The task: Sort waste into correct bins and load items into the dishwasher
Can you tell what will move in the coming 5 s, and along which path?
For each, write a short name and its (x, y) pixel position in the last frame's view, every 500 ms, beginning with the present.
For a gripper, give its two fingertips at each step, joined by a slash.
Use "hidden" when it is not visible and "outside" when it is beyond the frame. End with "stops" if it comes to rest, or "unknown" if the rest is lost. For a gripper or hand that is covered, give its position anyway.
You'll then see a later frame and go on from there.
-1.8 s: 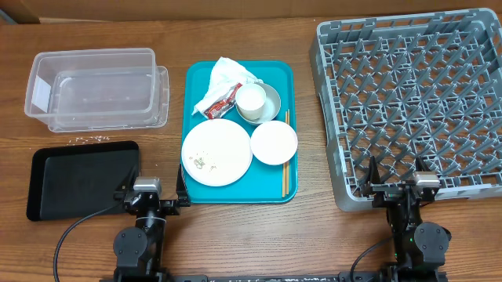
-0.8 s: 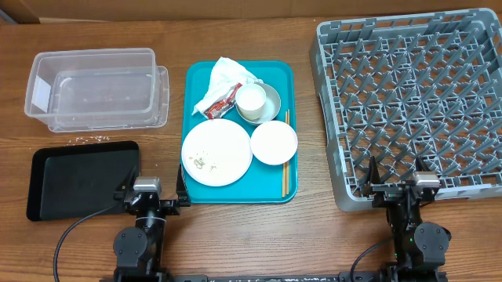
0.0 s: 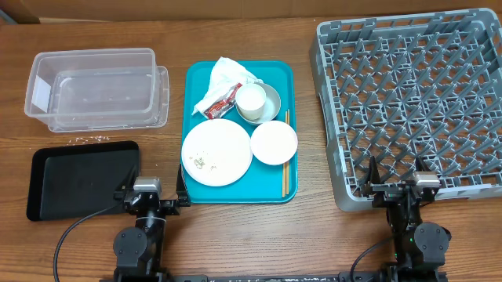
robot's left gripper: (137, 166)/(179, 165) (137, 166)/(179, 165) (137, 166)/(179, 165) (143, 151)/(189, 162) (112, 152)/(167, 161) (123, 57)/(179, 71) (166, 26)/(208, 41) (166, 31)/(206, 38) (189, 49)/(227, 59) (203, 75)/(231, 81) (208, 89)/(231, 94)

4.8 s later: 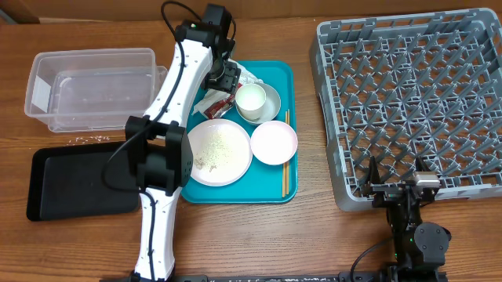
crumpled white napkin: (224, 85) (224, 85) (224, 85) (224, 85) (224, 85) (224, 85) (225, 79) (226, 73) (211, 57) (165, 49) (112, 67)
robot's left gripper: (207, 85)/(231, 90) (209, 89)/(231, 93) (210, 88)/(230, 92) (207, 87)/(227, 91) (207, 88)/(225, 91) (210, 95)/(222, 97) (215, 89)/(215, 89) (218, 73)/(218, 73) (211, 58)/(211, 58) (146, 59)/(146, 59) (117, 64)/(117, 64)

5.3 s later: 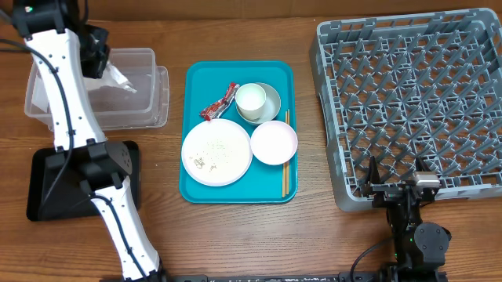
crumpled white napkin: (99, 81) (102, 98) (114, 96) stops
red wrapper: (220, 103) (220, 103) (220, 103) (220, 103) (220, 103) (220, 103) (219, 102) (206, 99) (184, 61) (160, 66) (136, 83)
robot's left gripper: (102, 67)/(102, 67) (104, 90)/(104, 86) (90, 82)/(102, 52) (145, 54)/(169, 41) (186, 74)/(214, 73) (196, 102)/(222, 105) (202, 107)/(222, 111) (211, 106)/(211, 106) (192, 47)/(192, 47) (117, 57)/(117, 57) (90, 87)/(105, 50)

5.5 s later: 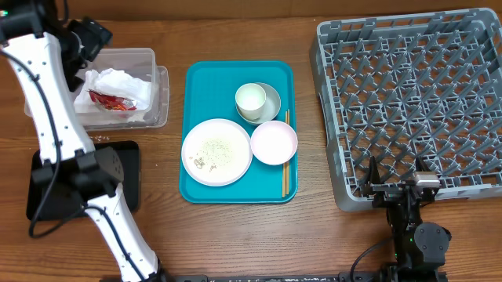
robot's left gripper: (80, 81)/(103, 44) outside/(20, 37) outside/(16, 41) stops
robot's right gripper: (373, 157)/(416, 157) (373, 157)/(416, 157) (373, 154)/(417, 152) (359, 176)/(401, 149) (369, 182)/(405, 149) (355, 115)/(391, 95) (255, 114)/(287, 100) (231, 136)/(261, 125) (257, 126)/(276, 130) (249, 130)/(266, 136) (251, 132)/(264, 136)

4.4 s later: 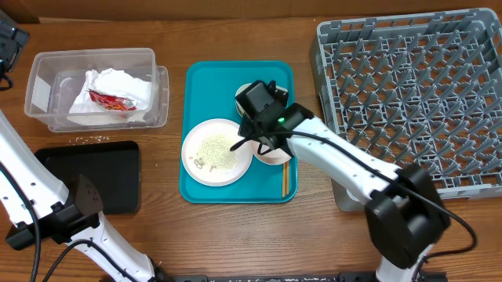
pale pink bowl: (274, 143) (274, 143) (274, 143) (275, 143) (280, 137) (354, 104) (393, 87) (384, 94) (389, 104) (400, 116) (407, 124)
wooden chopstick: (288, 152) (288, 152) (288, 152) (288, 152) (276, 150) stops
wooden chopstick: (285, 154) (285, 154) (285, 154) (285, 154) (271, 152) stops
robot's right gripper: (247, 126)/(266, 132) (252, 132)/(265, 136) (252, 135)/(261, 138) (256, 138)/(257, 138) (265, 124)/(266, 124) (370, 71)/(370, 71) (394, 69)/(394, 69) (386, 82)/(386, 82) (405, 84)/(405, 84) (436, 94)/(437, 103) (448, 86)/(453, 96)

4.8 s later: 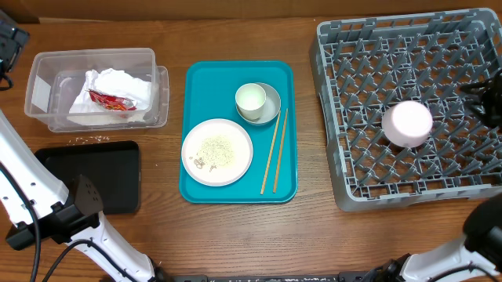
wooden chopstick: (280, 150) (280, 150) (280, 150) (280, 150) (280, 151) (284, 146) (310, 112) (361, 63) (344, 80) hidden hidden
robot's right gripper: (461, 87)/(465, 100) (376, 84)/(392, 96) (287, 111)/(313, 113) (277, 151)/(291, 154) (276, 161)/(286, 164) (282, 163)/(283, 164) (313, 109)/(313, 109) (359, 72)/(359, 72) (348, 82)/(354, 81) (332, 91)/(351, 91) (304, 108)/(331, 114)

